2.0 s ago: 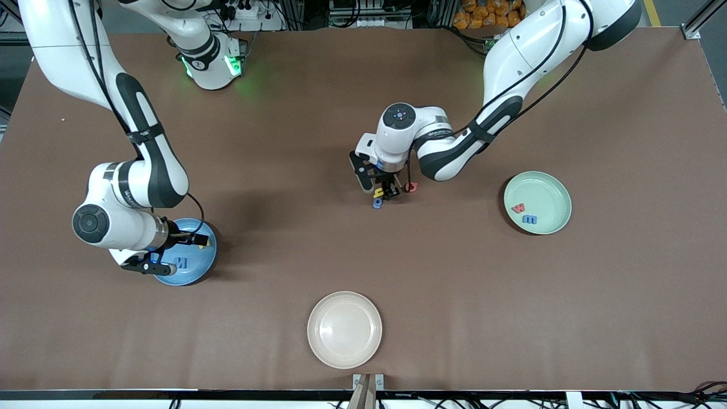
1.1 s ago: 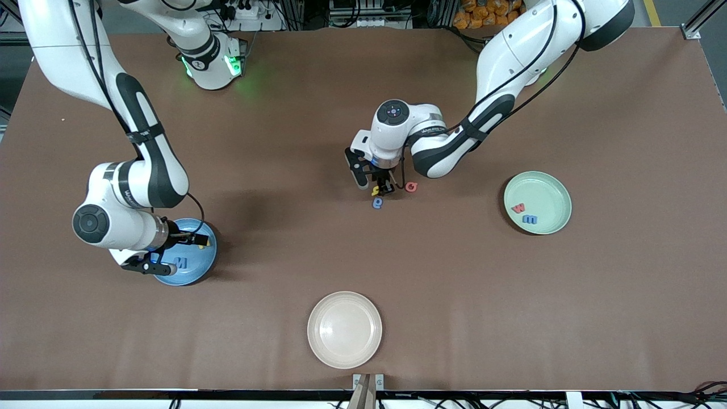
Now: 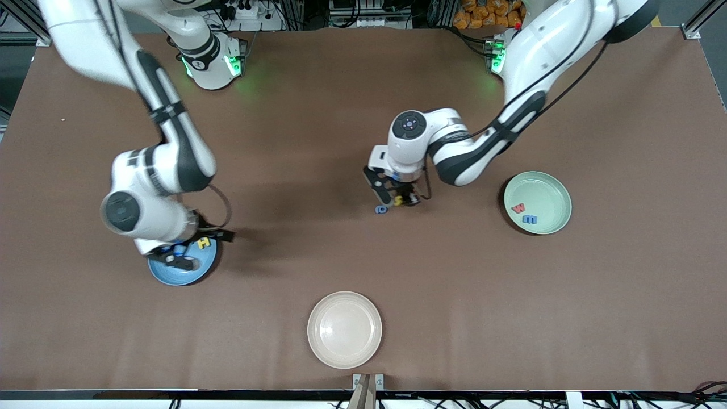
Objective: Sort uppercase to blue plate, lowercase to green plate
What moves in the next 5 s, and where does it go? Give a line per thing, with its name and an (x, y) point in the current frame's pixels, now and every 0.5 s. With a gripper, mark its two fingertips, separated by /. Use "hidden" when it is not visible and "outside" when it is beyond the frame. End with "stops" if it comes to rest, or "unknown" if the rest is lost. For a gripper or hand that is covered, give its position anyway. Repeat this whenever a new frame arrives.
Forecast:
yellow letter: (398, 200) hidden hidden hidden (550, 206) (537, 208) stops
robot's left gripper: (399, 196)/(403, 202) (468, 191)/(475, 197) (550, 194)/(559, 199) (553, 199)/(560, 203) (550, 201)/(557, 203) (535, 200)/(549, 205) (518, 202)/(535, 207) (520, 206)/(541, 212) (511, 205)/(534, 212) (455, 199)/(478, 203) (423, 196)/(446, 195)
robot's right gripper: (200, 227)/(230, 236) (294, 200)/(321, 215) (369, 168)/(394, 182) (393, 178)/(418, 191) (400, 180)/(422, 188) (400, 183)/(419, 190) (404, 185)/(416, 189) (395, 196)/(406, 200) (337, 219)/(350, 222) (216, 224)/(229, 226) (170, 233)/(183, 233)

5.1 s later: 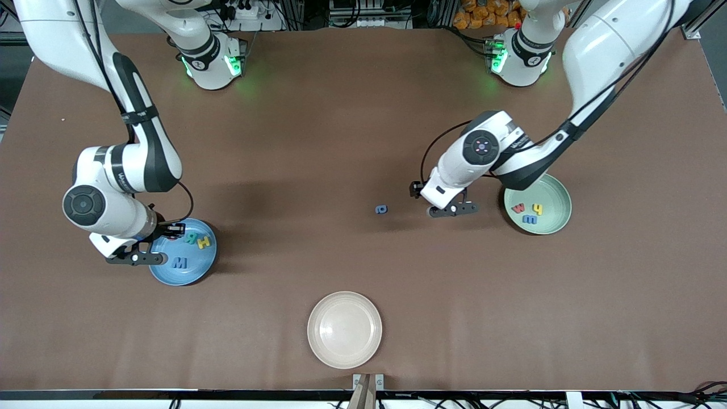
robot's left gripper: (417, 196)/(440, 193) (397, 199)/(419, 193) (384, 204)/(405, 197) (373, 209)/(394, 203) (365, 204)/(386, 199) (369, 207)/(389, 203) (372, 208)/(391, 205) (374, 209)/(389, 207) (376, 209)/(388, 208) (382, 212)/(393, 211) (409, 217)/(421, 218)
robot's right gripper: (166, 234)/(178, 234) (155, 233)/(184, 233) (135, 204)/(171, 206) (106, 164)/(148, 163) (66, 145)/(112, 142) (57, 141)/(104, 137) (64, 149)/(109, 145) (71, 153)/(115, 148) stops

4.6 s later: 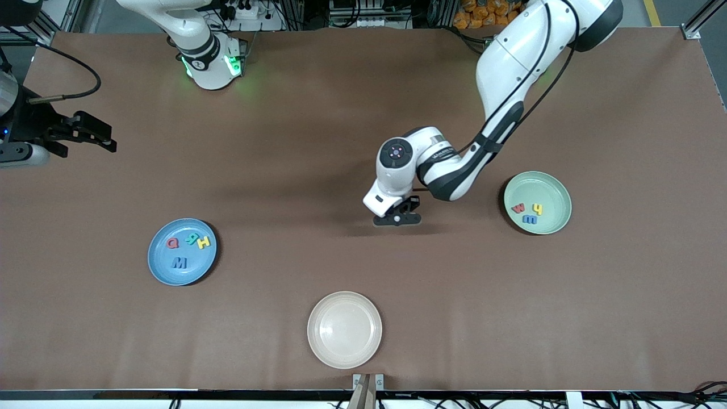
robot's left gripper: (388, 214)/(399, 213) (419, 217)/(431, 218) (468, 214)/(480, 217) (534, 207)/(546, 212) (542, 201)/(553, 206) (553, 216)/(575, 222) (612, 216)/(655, 221) (631, 192)/(676, 192) (642, 173)/(690, 173) (651, 162)/(702, 159) (649, 156)/(702, 153)

